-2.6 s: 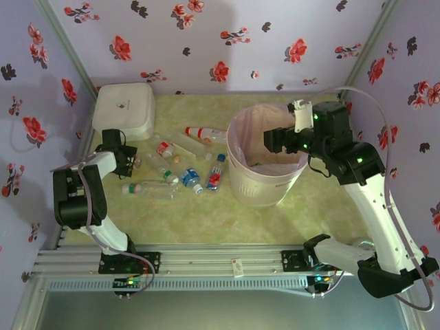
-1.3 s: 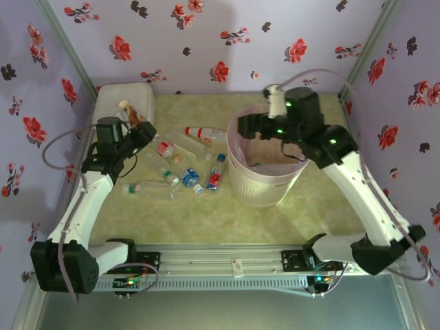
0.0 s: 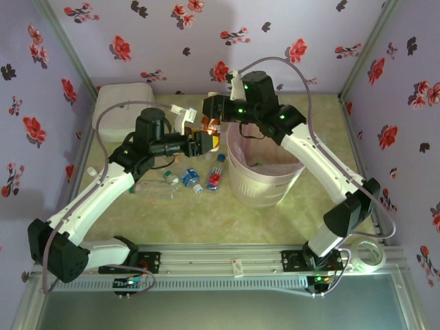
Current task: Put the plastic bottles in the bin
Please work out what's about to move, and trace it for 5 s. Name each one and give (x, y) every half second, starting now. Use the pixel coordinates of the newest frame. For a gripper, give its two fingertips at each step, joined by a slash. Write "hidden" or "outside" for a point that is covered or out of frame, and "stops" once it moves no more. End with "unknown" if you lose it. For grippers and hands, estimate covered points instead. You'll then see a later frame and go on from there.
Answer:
brown coffee bottle: (212, 122) (211, 120) (214, 110) (249, 118) (277, 130) (273, 146) (269, 158) (270, 163) (267, 165) stops
robot's left gripper: (209, 136)/(217, 139) (209, 134)/(217, 137) (191, 130)/(210, 137) (157, 155)/(179, 149) (148, 175)/(171, 165) (144, 183)/(165, 171) (145, 185)/(163, 172) (145, 188)/(162, 174) (143, 191)/(160, 174) (147, 205)/(156, 184) (154, 201)/(160, 180)
robot's right gripper: (203, 106)/(213, 107) (205, 103)/(212, 104) (211, 91)/(218, 92) (245, 79)/(253, 80) (266, 113)/(275, 111) (258, 139)/(267, 136) (256, 157)/(264, 154) (254, 165)/(263, 162) (249, 165)/(267, 159) (254, 142)/(275, 136) (255, 139)/(276, 133)

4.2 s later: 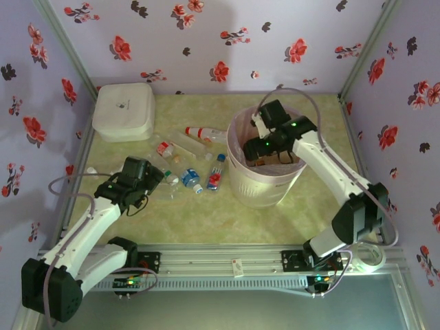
clear tea bottle with floral label: (152, 189) (152, 189) (152, 189) (150, 189) (141, 167) (159, 152) (183, 140) (208, 128) (208, 127) (224, 117) (261, 92)
robot's left gripper: (142, 194)/(156, 176) (150, 207)/(157, 185) (156, 200)/(163, 179) (157, 196)/(160, 183) (150, 181)/(156, 170) (167, 143)/(177, 138) (198, 144)/(207, 145) (204, 143)/(213, 146) (206, 145)/(215, 149) (198, 147)/(216, 155) (191, 146)/(212, 150)
robot's right gripper: (249, 154)/(268, 147) (256, 140)/(278, 134) (256, 137)/(277, 131) (263, 134)/(284, 128) (270, 128)/(293, 124) (262, 115)/(282, 113) (217, 109)/(234, 108) (202, 107)/(214, 107) (203, 107)/(209, 107) (205, 98)/(211, 98) (262, 65)/(270, 65)

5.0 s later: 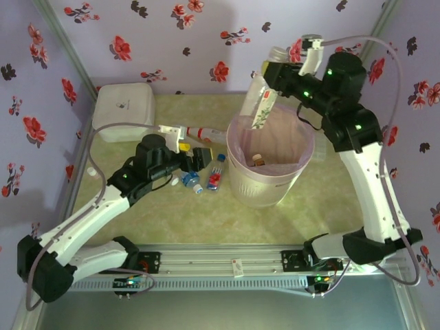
clear tea bottle with floral label: (263, 90) (285, 118) (279, 134) (274, 149) (272, 156) (271, 161) stops
clear bottle with green neck band: (162, 168) (162, 168) (162, 168) (162, 168) (162, 168) (162, 168) (162, 168) (162, 168) (160, 170) (158, 169) (154, 160)
robot's left gripper: (190, 146)/(210, 149) (161, 167)/(179, 154) (155, 171)/(172, 157) (154, 175)/(170, 161) (153, 178)/(167, 163) (154, 178)/(167, 163) (154, 181)/(167, 166) (160, 182)/(170, 167) (162, 187)/(171, 175) (161, 187)/(167, 178) (161, 186)/(166, 178)
robot's right gripper: (265, 65)/(273, 65) (280, 94)/(290, 93) (269, 112)/(278, 109) (261, 133)/(270, 130) (258, 149)/(266, 146) (254, 156)/(261, 154) (250, 143)/(266, 138) (268, 121)/(289, 116) (269, 123)/(289, 118) (271, 123)/(292, 119) (274, 122)/(295, 119)

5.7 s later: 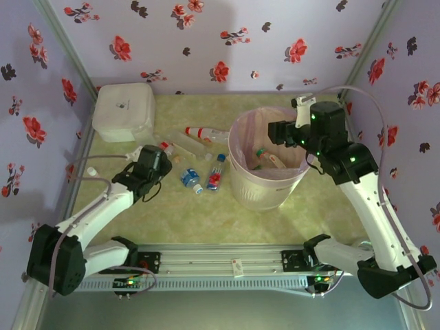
clear bottle with green neck band: (149, 145) (171, 131) (190, 120) (202, 122) (205, 119) (219, 108) (232, 97) (249, 115) (266, 132) (273, 145) (266, 151)
robot's left gripper: (158, 169)/(165, 162) (170, 152)/(180, 149) (190, 142)/(199, 143) (199, 146)/(208, 148) (200, 145)/(208, 148) (192, 142)/(213, 148) (184, 146)/(207, 150) (160, 161)/(179, 151) (165, 169)/(184, 157) (165, 171)/(184, 159) (165, 172)/(184, 160)
robot's right gripper: (273, 124)/(294, 121) (248, 115)/(268, 109) (211, 113)/(231, 108) (196, 107)/(211, 106) (196, 105)/(206, 104) (199, 100)/(210, 99) (231, 78)/(244, 75) (264, 94)/(280, 91) (265, 116)/(281, 113) (260, 138)/(275, 134) (251, 150)/(264, 147)

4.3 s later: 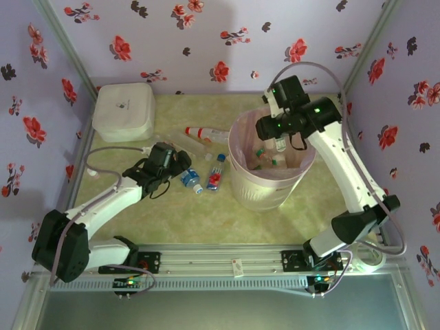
clear bottle with green neck band: (276, 143) (269, 149) (262, 154) (257, 162) stops
blue-label bottle with white cap: (187, 175) (187, 175) (187, 175) (187, 175) (187, 175) (188, 174) (189, 163) (196, 136) (211, 126) (211, 124) (226, 101)
robot's left gripper: (165, 171)/(184, 159) (165, 172)/(184, 160) (166, 173)/(185, 160) (172, 180)/(190, 165) (180, 183)/(195, 171) (184, 181)/(195, 173) (184, 170)/(196, 164) (191, 139)/(203, 140) (206, 130)/(217, 135) (205, 128)/(220, 136) (194, 131)/(212, 141)
robot's right gripper: (263, 130)/(278, 126) (255, 147)/(269, 143) (249, 150)/(262, 146) (258, 135)/(279, 132) (271, 125)/(293, 121) (271, 125)/(292, 122) (263, 119)/(284, 117) (226, 115)/(246, 111) (206, 115)/(224, 111) (205, 112)/(217, 110) (221, 89)/(234, 87)

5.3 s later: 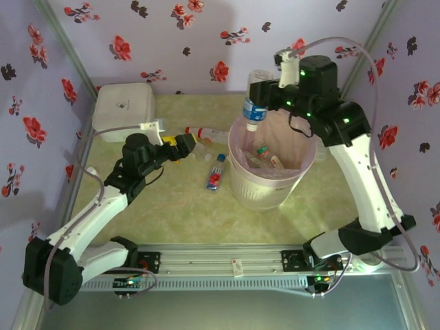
blue-label bottle with white cap: (257, 99) (278, 129) (275, 144) (271, 159) (278, 158) (282, 157) stops
red-label bottle with yellow cap: (162, 148) (162, 148) (162, 148) (162, 148) (162, 148) (162, 148) (162, 147) (163, 139) (170, 128) (185, 127) (199, 126)
robot's left gripper: (176, 138)/(194, 135) (154, 156)/(167, 141) (153, 165)/(165, 147) (155, 167)/(166, 148) (158, 167)/(169, 149) (163, 164)/(171, 149) (165, 161)/(171, 150) (162, 155)/(169, 145) (172, 131)/(184, 128) (195, 132)/(206, 138) (205, 131)/(214, 139)
robot's right gripper: (251, 87)/(266, 85) (271, 116)/(286, 114) (263, 139)/(277, 137) (258, 150)/(273, 148) (261, 138)/(283, 135) (271, 140)/(292, 138) (292, 134)/(315, 132) (291, 131)/(314, 130) (257, 108)/(278, 104) (213, 113)/(231, 108) (198, 115)/(214, 110)

